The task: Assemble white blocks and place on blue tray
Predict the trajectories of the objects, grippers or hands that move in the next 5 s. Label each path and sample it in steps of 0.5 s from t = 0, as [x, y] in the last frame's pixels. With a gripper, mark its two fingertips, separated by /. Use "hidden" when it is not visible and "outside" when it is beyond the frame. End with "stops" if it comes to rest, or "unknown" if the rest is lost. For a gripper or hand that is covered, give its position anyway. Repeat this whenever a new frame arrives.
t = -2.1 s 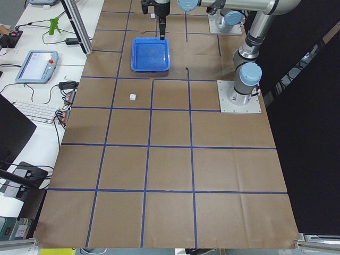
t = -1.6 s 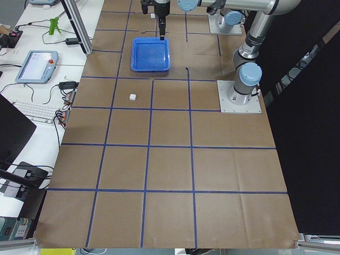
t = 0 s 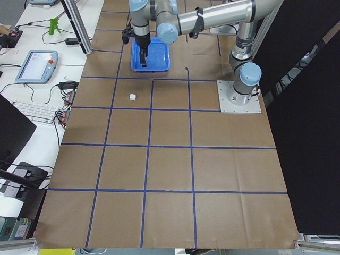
white block: [133, 97] [133, 97] [134, 91] [135, 82] [136, 73] [140, 65] [148, 58] [152, 56] stops
robot's left gripper: [145, 67]/[146, 57] [131, 92]/[134, 82] [131, 99]/[134, 89] [132, 99]/[134, 93] [132, 88]/[134, 84] [140, 60]/[144, 58] [148, 54]/[152, 55] [151, 57]/[156, 57] [149, 58]/[158, 58] [146, 45]/[159, 46] [156, 36]/[170, 33]
robot's right gripper: outside outside outside [156, 0]/[146, 0] [156, 11]/[145, 11] [157, 16]/[146, 16] [157, 17]/[148, 17] [155, 18]/[149, 18] [153, 17]/[149, 17] [152, 11]/[148, 11] [153, 16]/[149, 16]

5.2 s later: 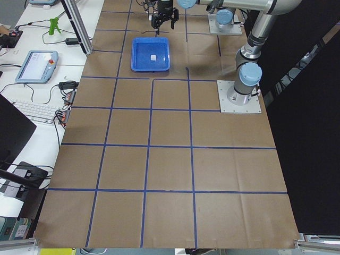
white block: [151, 18] [151, 31] [150, 44] [151, 51] [152, 52] stops
robot's left gripper: [159, 35]/[172, 30] [160, 43]/[165, 34] [161, 44]/[161, 34] stops
robot's right gripper: [153, 20]/[149, 20] [151, 34]/[146, 34] [152, 48]/[148, 47] [153, 53]/[148, 53] [154, 55]/[150, 54] stops

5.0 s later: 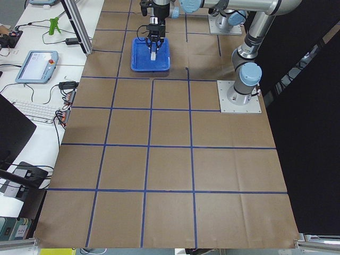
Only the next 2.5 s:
robot's right gripper: [155, 56]/[150, 55] [156, 54]/[148, 53] [156, 43]/[145, 41] [157, 28]/[149, 25] [160, 9]/[156, 5] outside

